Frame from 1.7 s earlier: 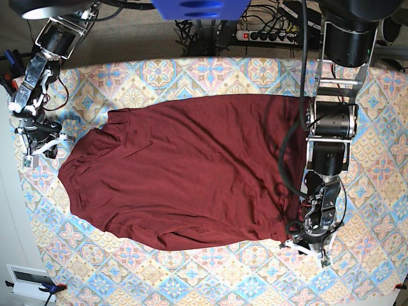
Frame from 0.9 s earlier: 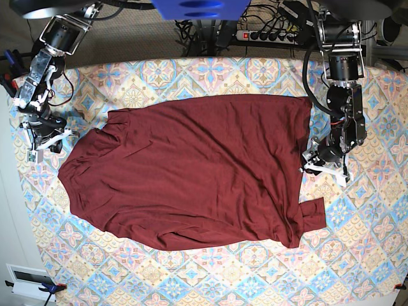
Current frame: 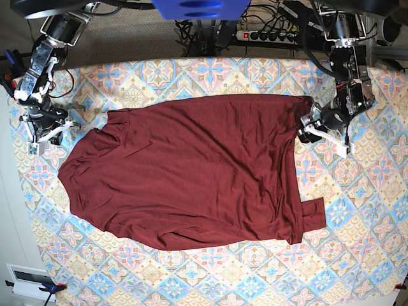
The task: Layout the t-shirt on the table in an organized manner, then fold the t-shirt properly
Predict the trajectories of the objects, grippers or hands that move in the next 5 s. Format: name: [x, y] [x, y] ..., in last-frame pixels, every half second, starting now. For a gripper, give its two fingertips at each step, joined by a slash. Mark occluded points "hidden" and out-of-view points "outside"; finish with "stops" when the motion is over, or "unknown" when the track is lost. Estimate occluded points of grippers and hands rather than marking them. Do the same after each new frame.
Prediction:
robot's left gripper: [313, 135]/[299, 140] [306, 104]/[291, 107] [296, 105]/[292, 106] [299, 99]/[291, 106] [299, 108]/[293, 117] [303, 130]/[302, 131] [313, 147]/[313, 148] [305, 101]/[299, 110] [295, 115]/[293, 127] [301, 144]/[300, 145] [304, 195]/[303, 196]
robot's right gripper: [61, 139]/[61, 139] [63, 143]/[63, 143] [64, 137]/[64, 137] [64, 138]/[64, 138] [64, 138]/[64, 138] [64, 138]/[64, 138] [78, 135]/[73, 135] [81, 131]/[76, 131] [84, 131]/[79, 131] [84, 131]/[79, 131] [99, 123]/[94, 123]

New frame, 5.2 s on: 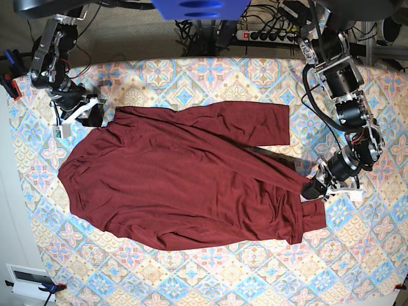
dark red long-sleeve t-shirt: [189, 177] [188, 180] [188, 181] [188, 181] [188, 181] [188, 181] [188, 182] [186, 184] [188, 185] [192, 185] [193, 184]
robot's left gripper: [306, 197]/[306, 198] [322, 219]/[322, 220] [326, 220]/[325, 221] [329, 218]/[329, 219] [329, 216]/[329, 217] [328, 216]/[328, 217] [326, 206]/[325, 207] [317, 200]/[316, 201] [318, 208]/[318, 209] [319, 178]/[316, 180] [319, 144]/[315, 147]
robot's right gripper: [101, 120]/[95, 120] [133, 110]/[124, 112] [103, 140]/[94, 140] [96, 143]/[85, 141] [98, 147]/[86, 145] [99, 149]/[94, 148] [87, 148]/[86, 147] [46, 150]/[46, 149] [48, 170]/[48, 170] [60, 192]/[60, 192] [59, 192]/[58, 191]

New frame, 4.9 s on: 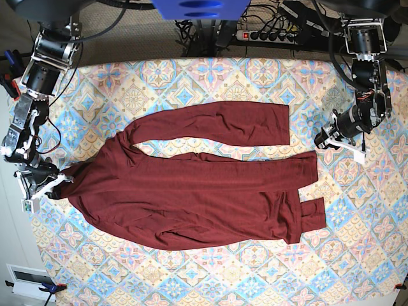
dark red long-sleeve t-shirt: [193, 184] [192, 184] [191, 185] [190, 184] [188, 184] [185, 179] [184, 176] stops
robot's left gripper: [320, 145]/[316, 148] [286, 117]/[283, 119] [269, 115]/[259, 118] [271, 110]/[270, 110] [310, 94]/[309, 94] [310, 81]/[310, 81] [321, 76]/[312, 77] [327, 87]/[312, 84] [318, 82]/[302, 74] [302, 70]/[286, 66] [306, 63]/[291, 61]
robot's right gripper: [59, 192]/[58, 192] [60, 189]/[60, 189] [60, 189]/[60, 189] [60, 189]/[59, 189] [65, 160]/[65, 160] [58, 136]/[58, 136] [59, 130]/[59, 130] stops

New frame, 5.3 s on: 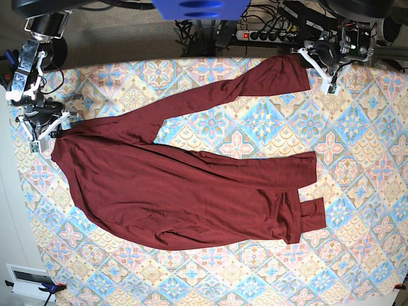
robot's left gripper: [298, 61]/[289, 59] [293, 76]/[293, 76] [330, 89]/[330, 89] [286, 65]/[277, 60] [264, 59]/[256, 49] [263, 65]/[258, 58] [260, 65]/[260, 65] [280, 99]/[279, 99] [313, 119]/[312, 119] [321, 137]/[307, 138] [321, 101]/[307, 101]

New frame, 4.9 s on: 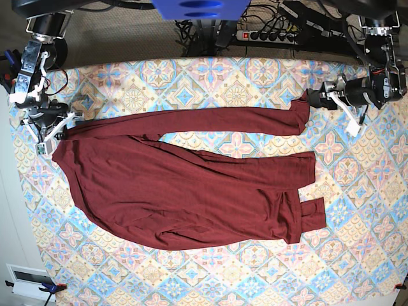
dark red long-sleeve t-shirt: [186, 178] [187, 179] [188, 180] [188, 179] [188, 179] [188, 179] [189, 179] [189, 179] [186, 172] [182, 164] [182, 164]
robot's left gripper: [324, 103]/[310, 103] [297, 112]/[292, 112] [342, 122]/[341, 123] [360, 116]/[349, 126] [330, 113]/[316, 116] [329, 137]/[313, 139] [338, 118]/[324, 122] [322, 113]/[315, 113] [314, 97]/[313, 96] [305, 74]/[304, 74] [333, 88]/[319, 84]
robot's right gripper: [66, 133]/[65, 133] [74, 136]/[73, 136] [74, 137]/[73, 137] [73, 137]/[73, 137] [74, 137]/[73, 137] [74, 136]/[73, 136] [74, 136]/[73, 136] [73, 136]/[73, 136] [58, 131]/[58, 131] [47, 118]/[46, 118] [47, 118]/[47, 118]

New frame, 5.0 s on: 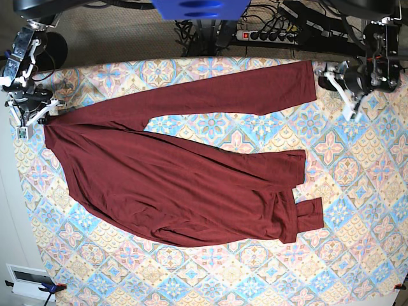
dark red long-sleeve t-shirt: [182, 164] [182, 164] [182, 164] [184, 161] [187, 157] [187, 156] [187, 156] [187, 156] [186, 157] stops
robot's left gripper: [333, 88]/[319, 84] [321, 140]/[307, 143] [295, 154]/[281, 159] [299, 141]/[298, 141] [322, 119]/[322, 119] [329, 109]/[324, 109] [323, 84]/[310, 84] [289, 82]/[278, 79] [293, 82]/[293, 82] [296, 113]/[296, 113] [299, 136]/[299, 136]

